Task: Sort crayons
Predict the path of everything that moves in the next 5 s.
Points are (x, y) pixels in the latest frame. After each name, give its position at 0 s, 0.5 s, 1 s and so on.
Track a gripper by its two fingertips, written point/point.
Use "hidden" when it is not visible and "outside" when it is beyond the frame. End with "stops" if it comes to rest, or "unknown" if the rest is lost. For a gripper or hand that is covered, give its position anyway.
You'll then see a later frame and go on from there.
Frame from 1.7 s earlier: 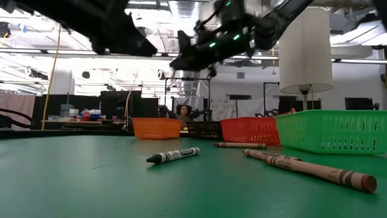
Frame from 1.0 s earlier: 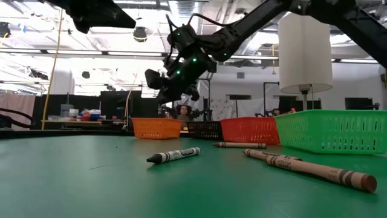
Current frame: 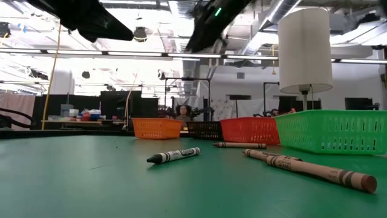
black crayon with white wrapper: (174, 156) (174, 156) (174, 156) (174, 156) (178, 156) (195, 143) (212, 96) (180, 20) hidden hidden hidden
robot's left gripper: (134, 34)/(133, 32) (166, 67)/(168, 59) (182, 83)/(196, 73) (168, 140)/(186, 135) (162, 152)/(170, 150) (168, 164)/(169, 164) (199, 102)/(199, 102) (169, 21)/(169, 21) outside outside outside
robot's right gripper: (185, 52)/(189, 55) outside outside outside outside outside outside outside outside outside outside

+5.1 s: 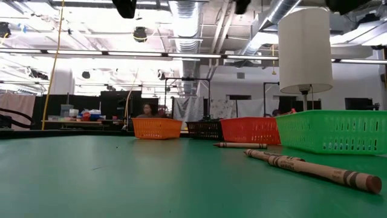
black crayon with white wrapper: hidden hidden hidden (186, 47) (188, 74) (163, 104) hidden hidden hidden hidden hidden
robot's left gripper: outside outside outside (153, 52)/(159, 46) (143, 74)/(149, 72) (138, 82)/(143, 81) (137, 83)/(143, 81) (147, 77)/(151, 73) (216, 77)/(219, 72) (240, 118)/(243, 117) (225, 150)/(226, 153)
robot's right gripper: outside outside outside (174, 7)/(174, 7) (186, 67)/(186, 67) (161, 95)/(161, 95) (159, 109)/(164, 111) (198, 36)/(202, 39) outside outside outside

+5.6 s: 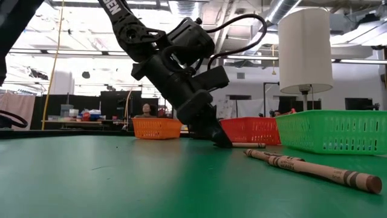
brown crayon: (240, 145) (225, 83) (210, 5) hidden hidden hidden hidden hidden hidden hidden hidden
robot's left gripper: (214, 164)/(214, 164) (235, 88)/(235, 88) outside outside outside outside outside outside outside outside (183, 28)/(187, 23)
robot's right gripper: outside outside outside (280, 10)/(286, 16) outside outside outside outside outside outside (179, 1)/(180, 1)

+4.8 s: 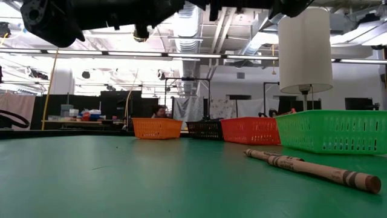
brown crayon: (273, 157) (273, 157) (273, 157) (273, 157) (273, 157) (273, 157) (273, 157) (271, 151) (261, 118) (252, 86) hidden
robot's left gripper: (184, 5)/(185, 2) (177, 59)/(184, 55) (174, 72)/(182, 68) (173, 79)/(180, 76) (190, 77)/(191, 73) (253, 74)/(241, 69) (283, 128)/(265, 128) (269, 167)/(247, 171) (253, 182)/(251, 182) (255, 112)/(255, 112) (215, 38)/(215, 38)
robot's right gripper: outside (194, 54)/(194, 54) (206, 115)/(206, 115) (208, 116)/(212, 117) (213, 55)/(217, 58) (238, 11)/(240, 17) (238, 17)/(240, 23) (239, 16)/(240, 22) (237, 11)/(239, 18) outside/(242, 1) outside

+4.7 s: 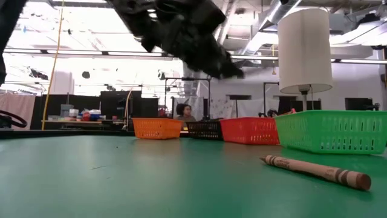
brown crayon: (248, 73) hidden hidden hidden hidden hidden hidden hidden (213, 109) hidden hidden
robot's left gripper: (244, 76)/(244, 76) (194, 23)/(194, 23) outside outside outside outside (175, 42)/(179, 37) (168, 69)/(173, 64) (167, 77)/(171, 73) (165, 82)/(169, 79) (176, 78)/(175, 73)
robot's right gripper: outside outside outside/(210, 1) outside outside outside (184, 8)/(184, 8) (211, 73)/(211, 73) (210, 107)/(210, 107) (204, 117)/(208, 117) (214, 60)/(219, 63)

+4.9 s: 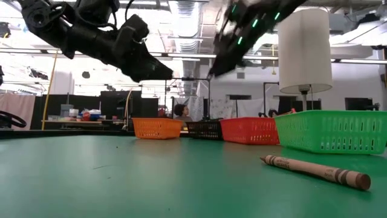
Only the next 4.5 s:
brown crayon: (316, 171) (316, 171) (316, 171) (316, 171) (316, 171) (312, 156) (298, 128) (235, 77) (186, 25) hidden
robot's left gripper: (171, 81)/(172, 76) (233, 53)/(223, 46) (286, 71)/(260, 64) (305, 118)/(281, 113) (307, 158)/(284, 157) (284, 167)/(282, 167) (277, 123)/(276, 123) (211, 72)/(211, 72) (177, 33)/(177, 33) (154, 2)/(154, 2)
robot's right gripper: (209, 79)/(214, 81) (235, 11)/(238, 16) (239, 18)/(242, 23) (239, 16)/(242, 22) (238, 12)/(240, 18) (237, 10)/(239, 16) outside/(240, 5) outside outside (216, 9)/(218, 16)

